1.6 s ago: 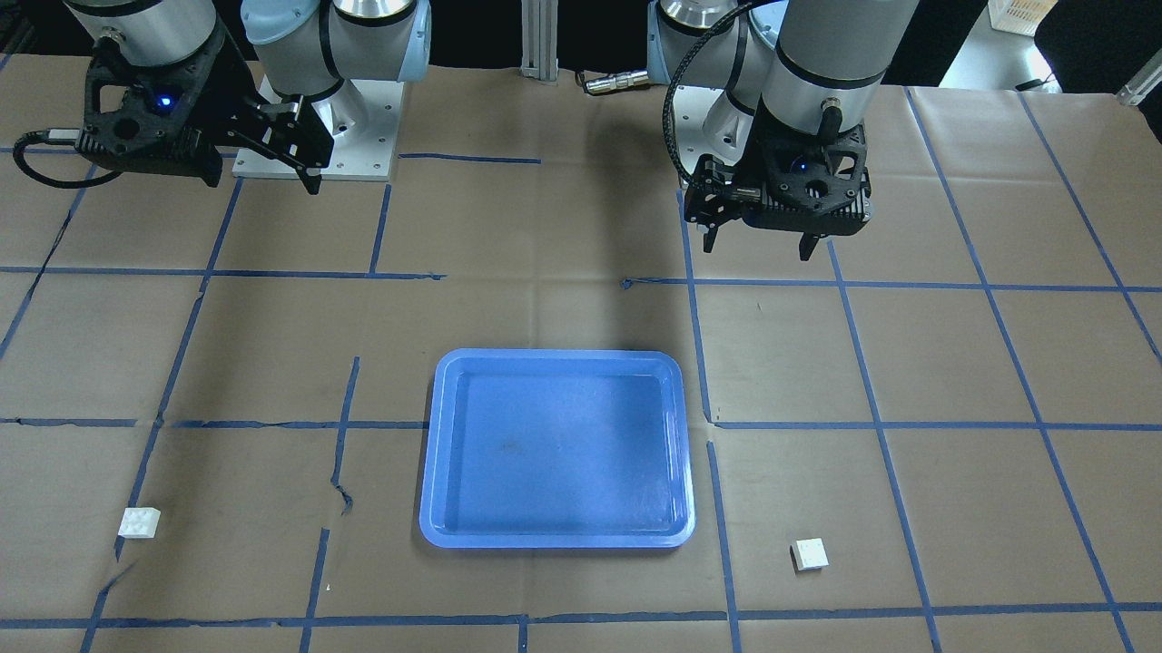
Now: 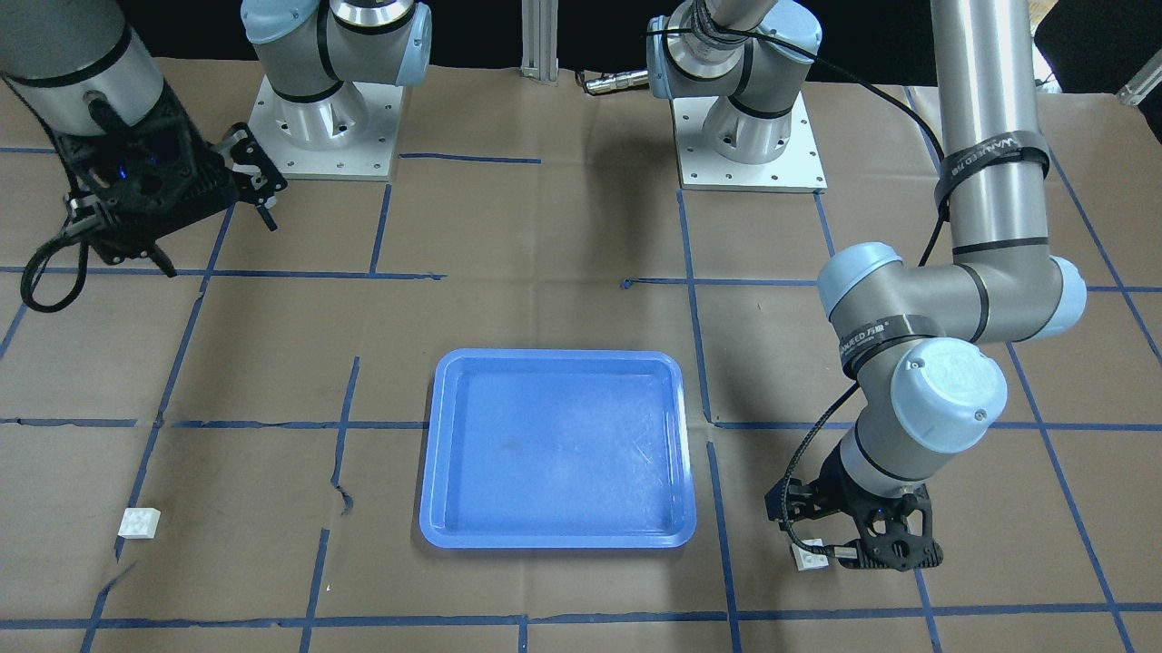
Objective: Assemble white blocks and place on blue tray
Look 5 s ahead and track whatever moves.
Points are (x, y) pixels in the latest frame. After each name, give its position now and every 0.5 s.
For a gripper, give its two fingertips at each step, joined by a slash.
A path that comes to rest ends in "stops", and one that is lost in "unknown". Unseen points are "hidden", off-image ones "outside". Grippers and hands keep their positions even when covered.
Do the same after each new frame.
small white block: (138, 522) (138, 522) (138, 522) (138, 522) (138, 522) (138, 522) (138, 522) (138, 522) (137, 516) (131, 494) (126, 471)
small white block: (810, 553) (810, 553) (810, 553) (762, 527) (673, 477) (589, 432) (582, 430) (574, 429) stops
robot's left gripper: (856, 517)/(783, 518) (837, 557)/(770, 559) (822, 561)/(782, 562) (816, 558)/(787, 559) (718, 503)/(688, 493) (602, 447)/(582, 428) (579, 448)/(571, 423) (575, 446)/(569, 422) (566, 445)/(562, 421) (569, 451)/(563, 412) (584, 425)/(573, 363)
robot's right gripper: (268, 227)/(176, 269) (146, 281)/(74, 354) (32, 374)/outside (29, 432)/outside (92, 448)/(68, 525) (129, 469)/(104, 544) (140, 477)/(117, 550) (146, 497)/(133, 537) (138, 505)/(129, 533) (125, 470)/(115, 500) (123, 452)/(113, 482)

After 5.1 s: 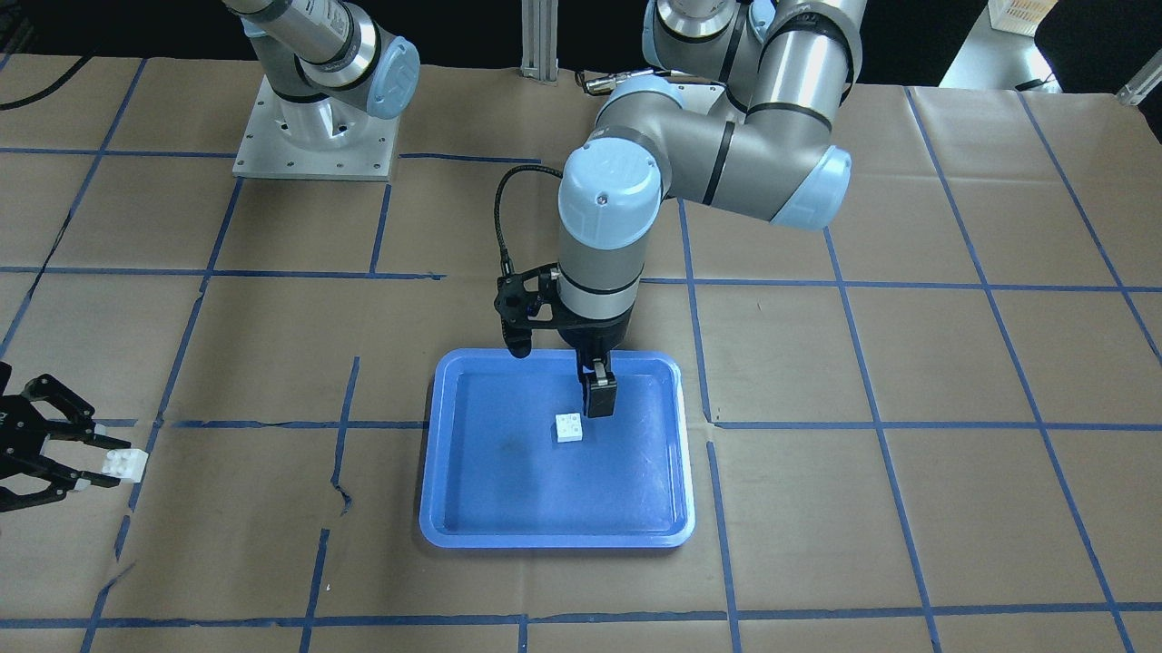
small white block: (125, 466) (250, 463) (361, 459) (425, 453) (490, 446) (530, 440) (537, 435) (541, 432) stops
robot's left gripper: (590, 410)/(578, 347) (639, 314)/(615, 247) (699, 273)/(651, 213) (789, 245)/(708, 203) (870, 212)/(776, 198) (845, 195)/(757, 202) (824, 197)/(735, 198) stops
robot's right gripper: (129, 451)/(119, 481) (239, 442)/(234, 472) (379, 450)/(377, 479) (489, 457)/(487, 484) (520, 442)/(518, 467) (533, 426)/(532, 450) (538, 421)/(536, 445) (541, 421)/(539, 444) (544, 419)/(542, 442) stops

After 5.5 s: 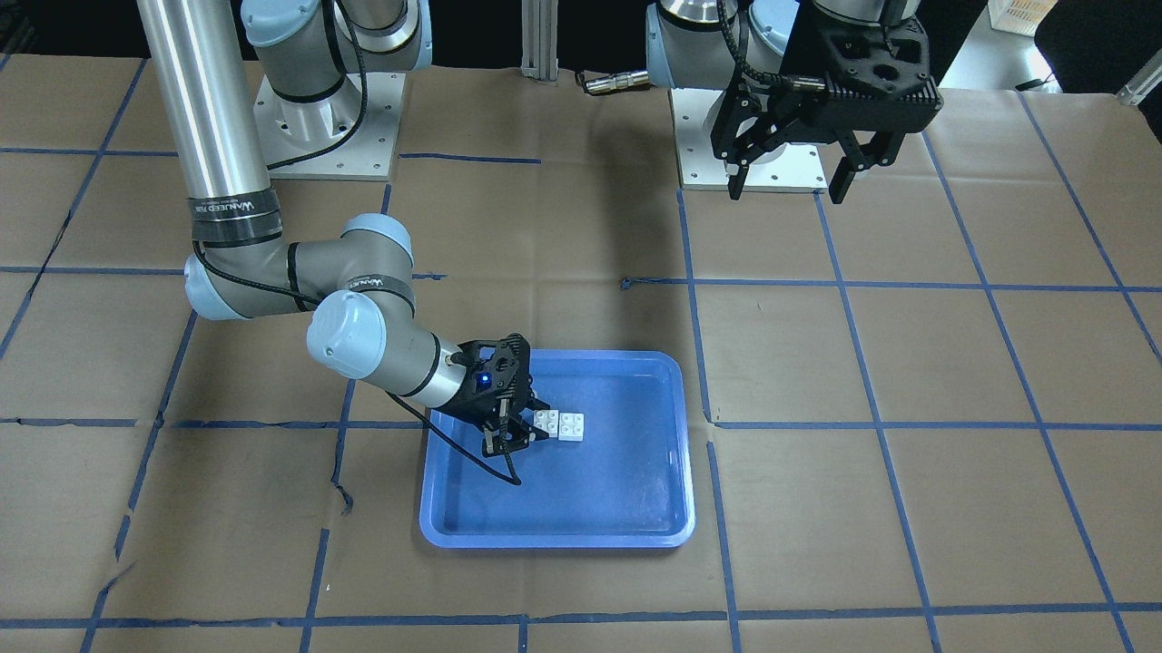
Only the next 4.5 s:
robot's right gripper: (546, 411)/(545, 435) (547, 413)/(545, 436) (547, 413)/(545, 438) (547, 409)/(545, 441) (540, 405)/(529, 463) (495, 405)/(459, 468) (404, 385)/(341, 433) (331, 309)/(244, 326) (313, 230)/(222, 227) (315, 223)/(225, 220)

